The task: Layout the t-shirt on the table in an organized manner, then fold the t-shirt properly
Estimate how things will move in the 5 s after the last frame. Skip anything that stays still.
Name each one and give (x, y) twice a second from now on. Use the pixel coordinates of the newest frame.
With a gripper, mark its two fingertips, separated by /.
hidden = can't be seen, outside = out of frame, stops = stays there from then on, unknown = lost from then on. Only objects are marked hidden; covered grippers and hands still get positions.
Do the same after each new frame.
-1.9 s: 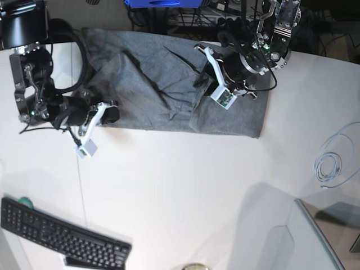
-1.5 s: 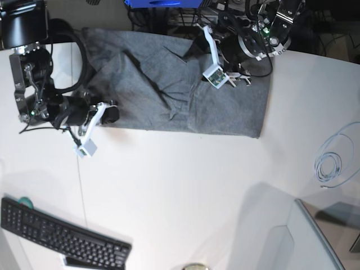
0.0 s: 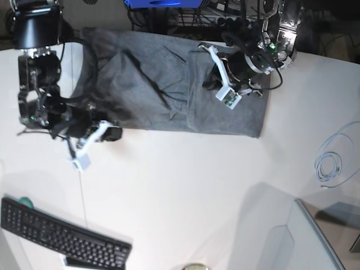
gray t-shirt: (168, 86) (168, 86) (168, 86) (168, 86) (168, 86) (168, 86) (169, 87) (162, 89) (163, 98) (168, 102) (173, 103)
robot's left gripper: (207, 85)/(207, 85) (291, 91)/(291, 90) (293, 113)/(293, 113) (269, 109)/(269, 108) (267, 108)/(266, 108) (267, 107)/(267, 107) (265, 107)/(265, 107) (246, 103)/(246, 102) (225, 107)/(224, 107) (220, 117)/(220, 117) (220, 115)/(219, 115)
robot's right gripper: (119, 141)/(118, 141) (74, 108)/(56, 104) (85, 85)/(71, 80) (105, 81)/(89, 79) (109, 81)/(94, 78) (119, 82)/(103, 80) (124, 80)/(112, 79) (106, 95)/(105, 94) (102, 121)/(100, 121) (138, 119)/(137, 119) (175, 124)/(173, 124)

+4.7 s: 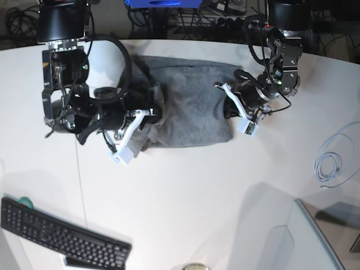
gray t-shirt: (172, 102) (173, 103) (175, 103) (178, 103) (184, 102) (190, 101) (190, 100) (191, 100) (191, 99) stops
robot's left gripper: (220, 115)/(220, 115) (221, 115)/(220, 115) (222, 111)/(221, 110) (221, 115)/(220, 115) (221, 114)/(220, 114) (220, 110)/(220, 110) (221, 109)/(221, 109) (255, 97)/(255, 97) (257, 91)/(257, 91) (306, 88)/(306, 88) (310, 79)/(310, 79)
robot's right gripper: (157, 120)/(155, 120) (151, 129)/(149, 129) (129, 132)/(128, 132) (161, 120)/(159, 120) (185, 111)/(183, 111) (204, 106)/(202, 106) (218, 107)/(199, 111) (228, 101)/(208, 107) (240, 104)/(220, 111) (260, 105)/(242, 116) (199, 118)/(191, 120)

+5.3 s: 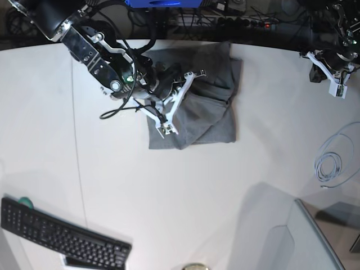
gray t-shirt: (192, 96) (192, 96) (194, 97) (195, 97) (195, 97) (195, 97) (195, 97) (195, 97) (198, 104) (200, 107) (200, 107)
robot's left gripper: (314, 79)/(314, 79) (327, 78)/(327, 78) (327, 78)/(327, 78) (271, 81)/(271, 80) (258, 97)/(245, 90) (285, 124)/(261, 120) (263, 143)/(240, 139) (244, 133)/(242, 132) (244, 155)/(243, 155) (241, 165)/(240, 165) (255, 174)/(227, 173)
robot's right gripper: (183, 100)/(182, 100) (197, 103)/(197, 104) (227, 137)/(227, 137) (182, 129)/(182, 129) (121, 115)/(121, 115) (127, 107)/(127, 107) (142, 93)/(142, 93) stops

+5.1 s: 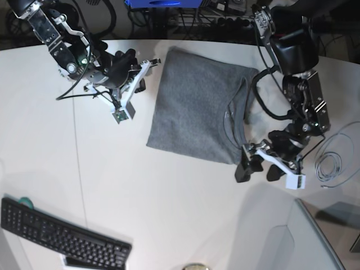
gray t-shirt: (200, 107) (200, 107) (192, 110) (184, 112) (173, 113) (173, 110) (174, 115) (173, 113) stops
robot's left gripper: (266, 178)/(238, 178) (260, 123)/(233, 121) (226, 122)/(220, 121) (218, 138)/(216, 135) (166, 145)/(166, 141) (176, 137)/(176, 133) (175, 154)/(172, 132) (199, 221)/(184, 179) (276, 118)/(276, 118) (263, 128)/(263, 128) (257, 153)/(238, 150)
robot's right gripper: (143, 92)/(143, 92) (143, 93)/(142, 93) (143, 92)/(143, 92) (128, 103)/(128, 103) (100, 110)/(100, 110) (100, 110)/(100, 110) (100, 110)/(100, 110) (102, 113)/(102, 113) (140, 166)/(123, 167) (145, 172)/(128, 172) (136, 179)/(121, 180)

